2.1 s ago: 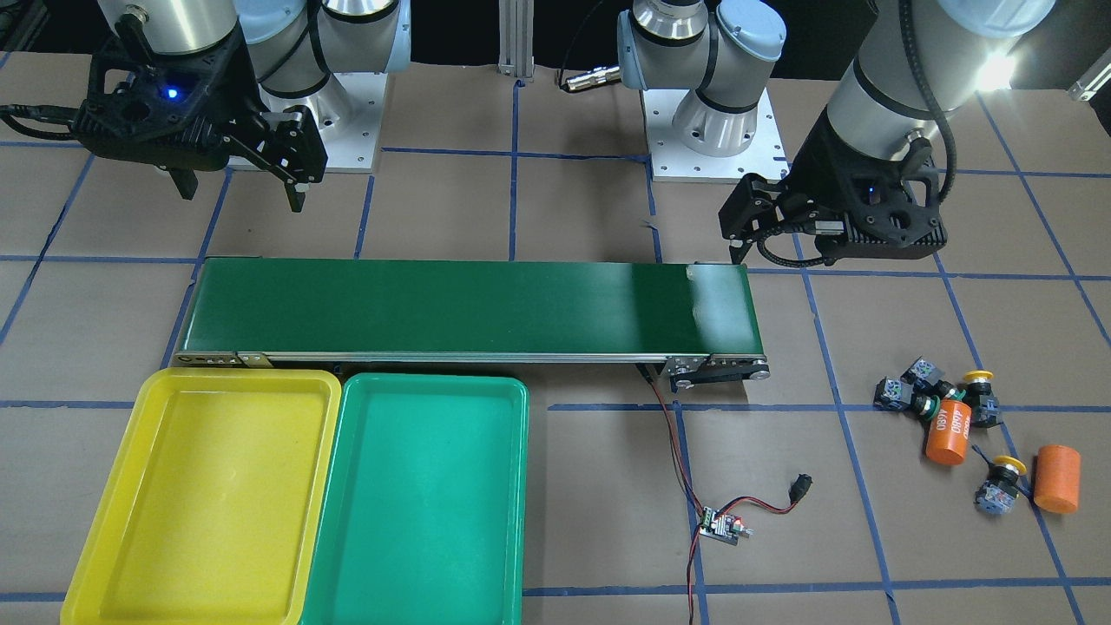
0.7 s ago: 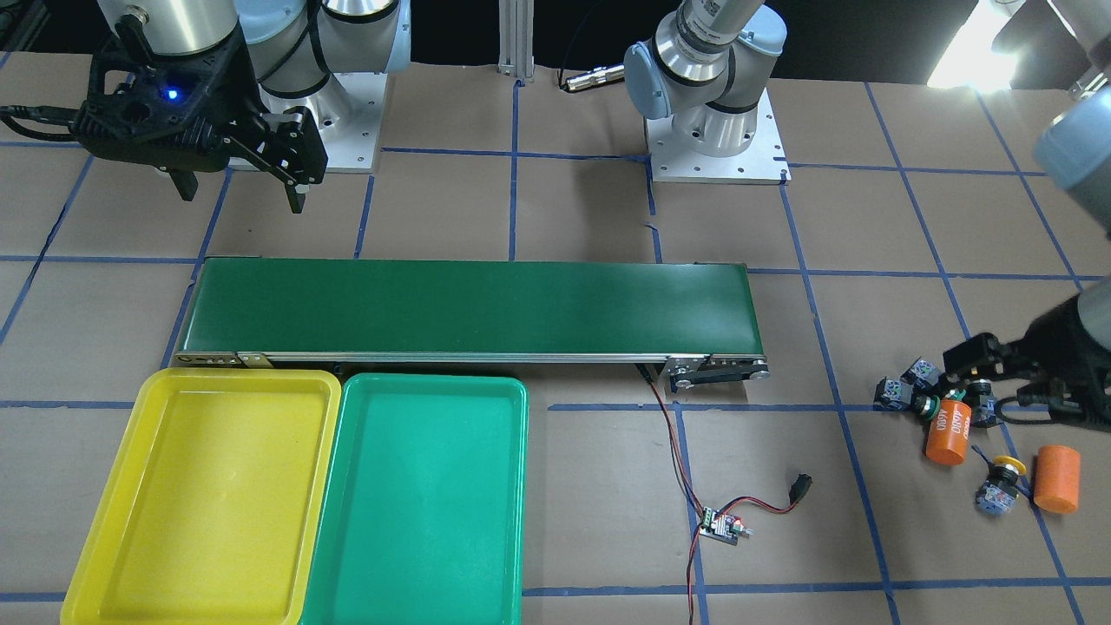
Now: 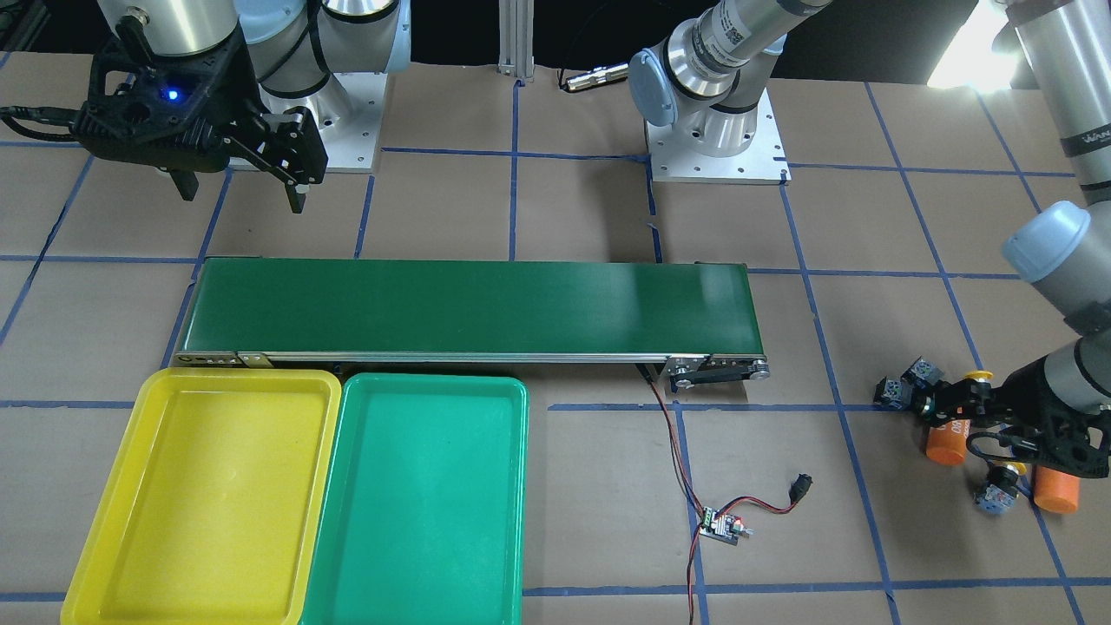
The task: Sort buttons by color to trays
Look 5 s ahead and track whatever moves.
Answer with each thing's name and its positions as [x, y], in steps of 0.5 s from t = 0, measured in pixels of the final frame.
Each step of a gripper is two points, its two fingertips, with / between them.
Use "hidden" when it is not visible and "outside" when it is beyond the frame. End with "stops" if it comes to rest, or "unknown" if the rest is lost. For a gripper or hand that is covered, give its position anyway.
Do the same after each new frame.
orange cylinder with white lettering: [948, 432] [948, 434] [948, 435] [910, 406] [863, 370] [775, 327] [711, 303] [690, 297] [669, 292] [659, 296] [649, 300]
robot's left gripper: [996, 440]/[933, 422] [980, 447]/[918, 427] [974, 450]/[920, 432] [965, 449]/[932, 435] [899, 402]/[869, 378] [773, 336]/[753, 307] [708, 318]/[694, 289] [705, 325]/[684, 283] [755, 332]/[717, 281] [874, 349]/[818, 309] [960, 380]/[896, 359]

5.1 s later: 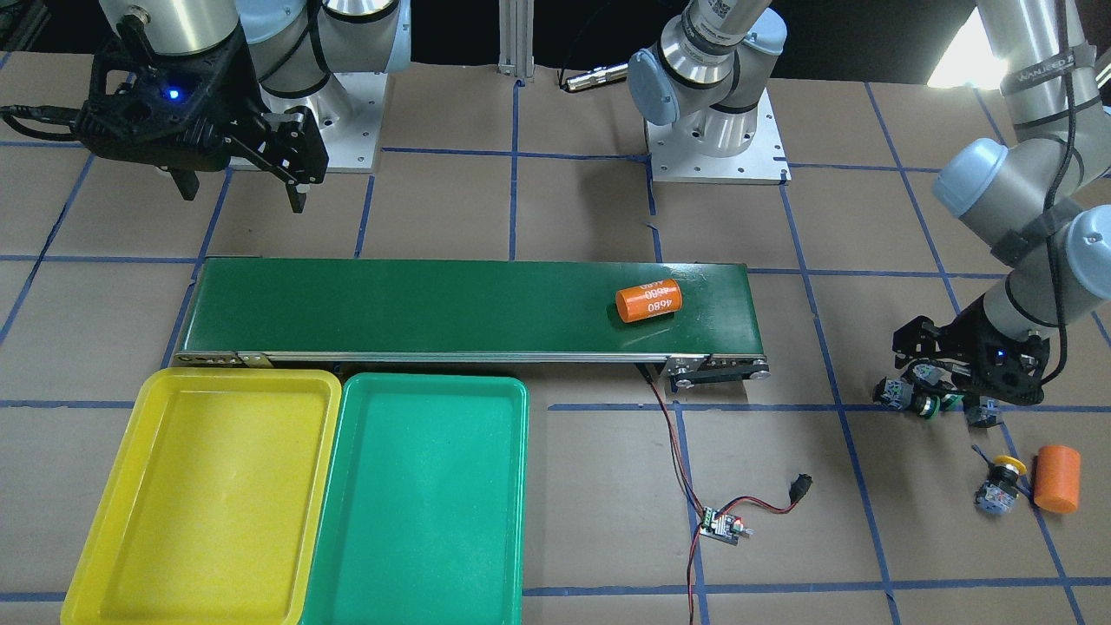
orange cylinder with white lettering: [647, 300] [636, 300] [624, 300] [612, 300] [600, 300] [588, 300] [575, 300] [563, 300] [551, 300] [537, 300] [524, 300]
green-capped push button: [904, 398] [904, 398] [905, 398] [906, 399] [898, 392] [841, 352] [747, 319] [705, 315] [690, 319] [676, 319] [663, 319]
robot's left gripper: [961, 382]/[897, 363] [957, 398]/[896, 383] [941, 405]/[882, 390] [931, 405]/[874, 389] [926, 400]/[878, 389] [871, 358]/[822, 356] [761, 310]/[711, 312] [723, 310]/[673, 311] [741, 318]/[681, 322] [806, 339]/[745, 339] [885, 369]/[824, 352]

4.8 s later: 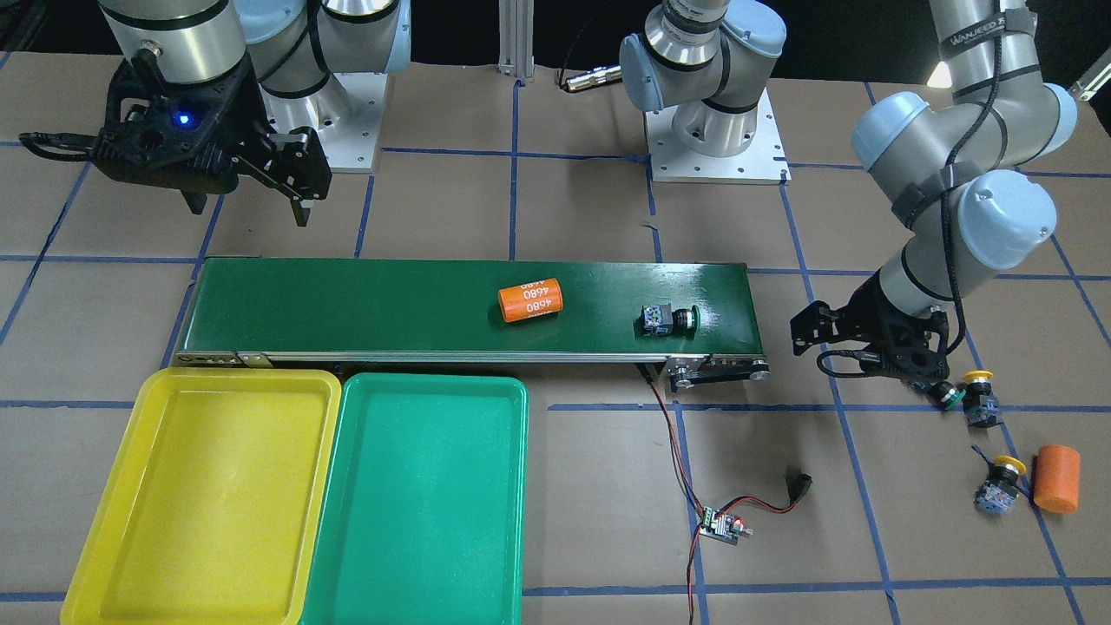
orange cylinder with white lettering: [530, 300] [518, 300] [506, 300] [492, 300] [479, 300] [468, 300] [455, 300] [442, 300] [431, 300] [419, 300] [407, 300]
green-capped push button: [668, 319] [657, 319] [645, 319] [631, 319] [618, 319] [606, 319] [595, 319] [583, 319] [571, 319] [559, 319] [547, 319]
green-capped push button: [932, 384] [932, 384] [932, 384] [932, 384] [932, 384] [932, 384] [933, 382] [931, 379] [911, 371] [878, 360] [804, 342]
robot's left gripper: [855, 358]/[794, 349] [926, 378]/[866, 353] [958, 399]/[904, 362] [968, 406]/[915, 366] [956, 407]/[905, 368] [957, 402]/[914, 371] [962, 400]/[909, 362] [951, 400]/[900, 363] [944, 394]/[899, 368] [889, 369]/[839, 355] [793, 330]/[742, 327]

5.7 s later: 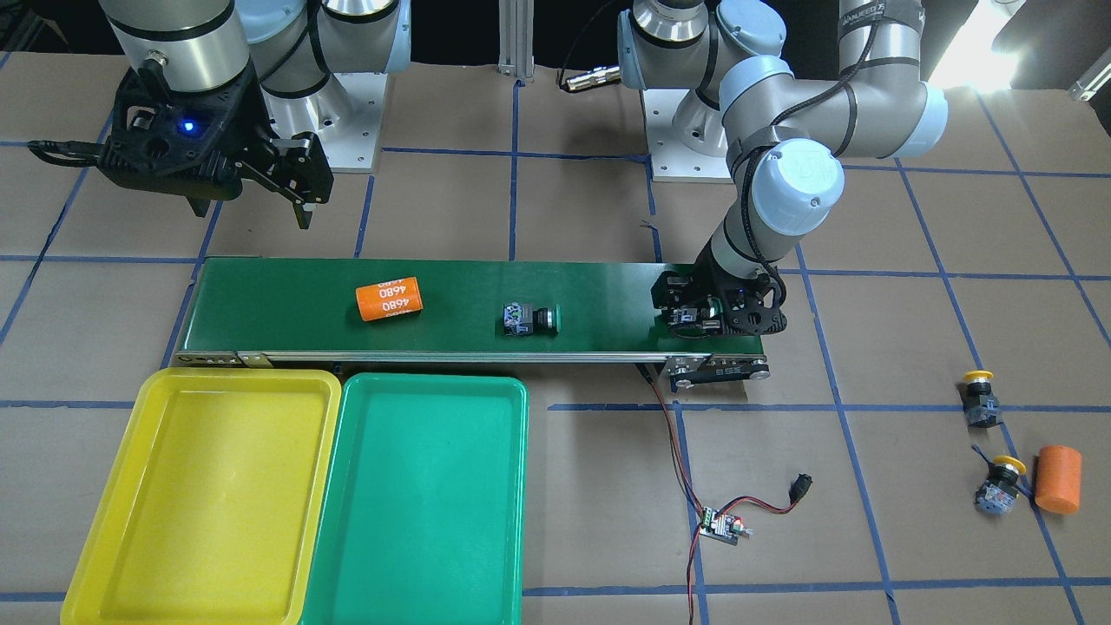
orange cylinder with white lettering: [389, 299] [377, 299] [365, 299] [352, 299] [340, 300] [327, 300] [314, 300] [302, 300] [289, 300] [276, 300] [263, 299]
green-capped push button: [530, 319] [518, 319] [507, 319] [495, 319] [482, 319] [470, 319] [458, 319] [446, 319] [434, 319] [422, 319] [409, 319]
green-capped push button: [694, 316] [682, 317] [669, 317] [657, 318] [645, 318] [633, 318] [621, 318] [609, 318] [597, 318] [585, 318] [573, 318]
yellow-capped push button: [981, 399] [981, 399] [981, 399] [981, 399] [980, 398] [977, 390] [974, 381] [927, 363] [823, 330] [738, 306] [711, 307]
robot's left gripper: [718, 309]/[667, 312] [752, 313]/[692, 319] [875, 325]/[816, 335] [987, 361]/[930, 362] [1030, 396]/[972, 389] [1019, 410]/[964, 401] [996, 405]/[975, 401] [946, 375]/[924, 371] [824, 338]/[803, 335] [737, 315]/[715, 312] [707, 316]/[686, 314]
robot's right gripper: [304, 223]/[211, 211] [304, 223]/[211, 211] [304, 223]/[211, 211] [304, 223]/[211, 212] [304, 224]/[211, 212] [314, 224]/[221, 214] [339, 238]/[254, 231] [358, 263]/[282, 257] [404, 259]/[334, 259] [433, 247]/[364, 258] [439, 231]/[379, 264]

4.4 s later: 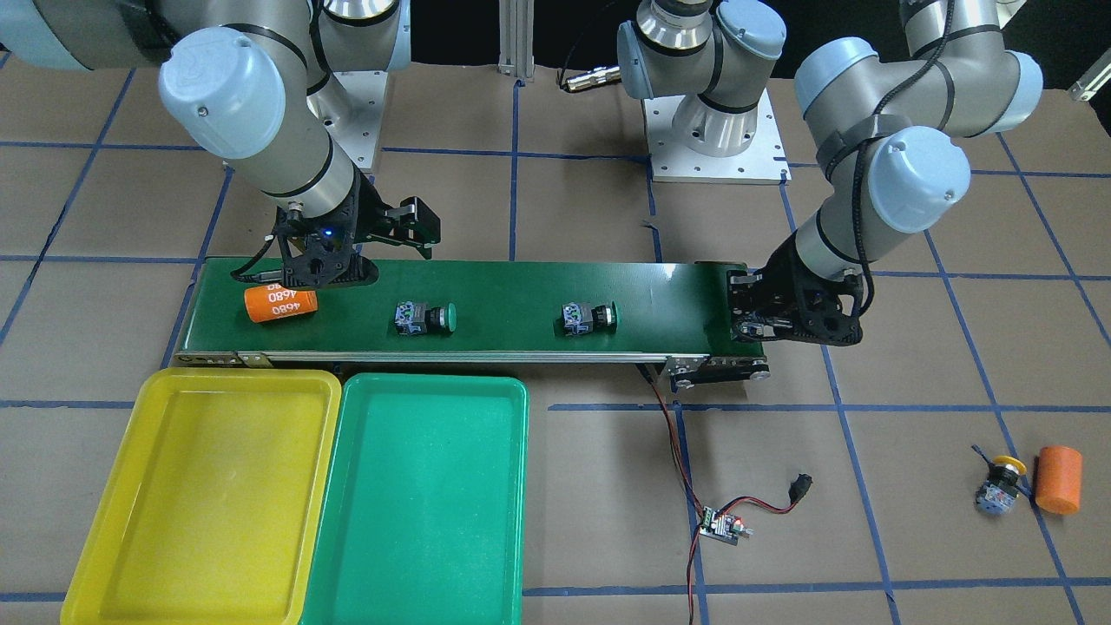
orange cylinder with white lettering: [280, 300] [266, 300] [253, 299] [239, 299] [226, 299] [213, 299] [190, 307] [159, 322] [129, 338] [114, 348] [109, 351]
green-capped push button: [425, 319] [412, 319] [398, 318] [385, 318] [373, 318] [360, 318] [348, 318] [338, 320] [329, 324] [338, 363] [378, 424]
green-capped push button: [588, 318] [576, 318] [563, 318] [550, 318] [538, 318] [525, 318] [513, 318] [501, 318] [489, 318] [476, 318] [463, 318]
yellow-capped push button: [745, 306] [718, 307] [691, 308] [673, 309] [661, 309] [649, 309] [638, 309] [626, 309] [614, 309] [601, 309] [588, 309]
plain orange cylinder: [1057, 477] [1057, 477] [1057, 477] [1057, 477] [1057, 477] [1057, 477] [1057, 477] [1057, 477] [1057, 478] [1061, 480] [1041, 441]
robot's left gripper: [755, 319]/[733, 317] [709, 316]/[688, 313] [730, 317]/[682, 314] [819, 349]/[755, 349] [984, 423]/[913, 411] [1089, 452]/[1019, 426] outside/[1046, 438] outside/[1053, 464] [1096, 503]/[1031, 470] [1079, 497]/[1036, 474] [1068, 471]/[1035, 450]
robot's right gripper: [427, 251]/[358, 259] [440, 234]/[376, 261] [422, 234]/[372, 279] [389, 256]/[352, 308] [332, 276]/[305, 334] [323, 271]/[305, 328] [327, 282]/[309, 336] [327, 290]/[312, 337] [322, 307]/[314, 333] [322, 345]/[314, 370] [372, 412]/[369, 438]

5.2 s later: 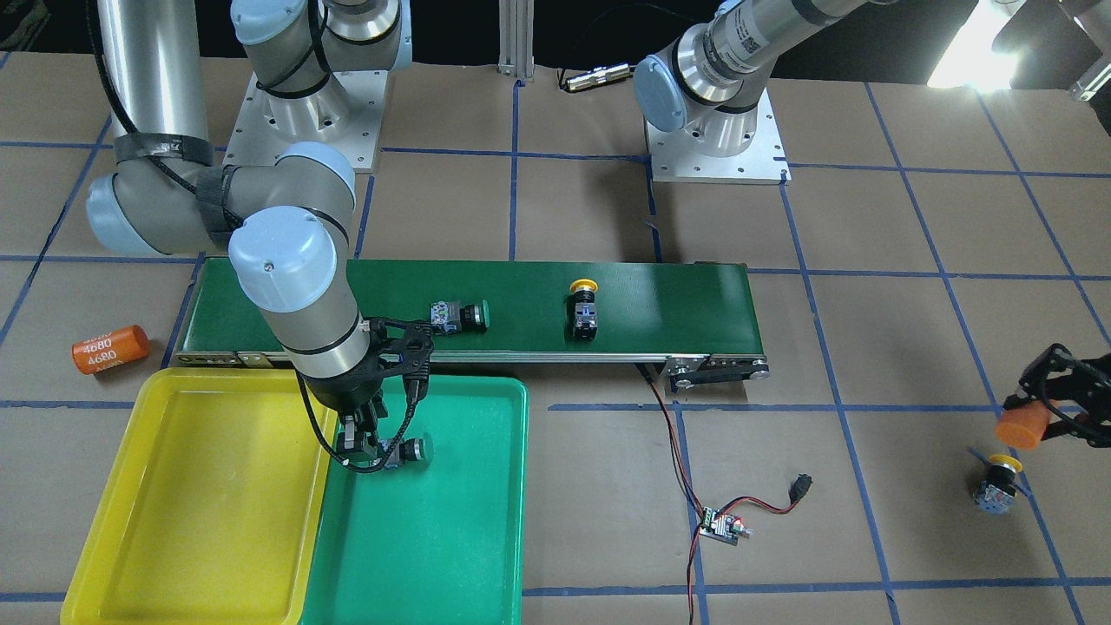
green-capped push button: [458, 318] [447, 318] [437, 318] [425, 317] [411, 316] [401, 316] [391, 316] [388, 350] [386, 385] [384, 419] [382, 422]
yellow-capped push button: [583, 309] [572, 309] [563, 309] [551, 309] [538, 309] [528, 309] [517, 309] [505, 308] [493, 308] [481, 307] [470, 307]
plain orange cylinder: [1029, 418] [899, 350] [795, 309] [725, 293] [677, 288] [667, 294] [656, 300] [645, 301] [634, 301] [623, 302] [612, 302]
robot's left gripper: [1037, 437]/[1007, 411] [906, 365]/[883, 333] [774, 315]/[759, 282] [696, 315]/[688, 286] [675, 300]/[668, 273] [681, 311]/[667, 259] [811, 335]/[767, 285] [957, 361]/[893, 323] [1031, 441]/[964, 410] [1043, 473]/[981, 450] [1026, 490]/[969, 470]
robot's right gripper: [380, 416]/[377, 449] [365, 377]/[359, 438] [339, 313]/[333, 368] [337, 295]/[330, 348] [347, 291]/[340, 344] [372, 286]/[370, 338] [381, 291]/[381, 335] [376, 325]/[375, 349] [372, 398]/[371, 425] [369, 388]/[368, 445] [338, 345]/[324, 410]

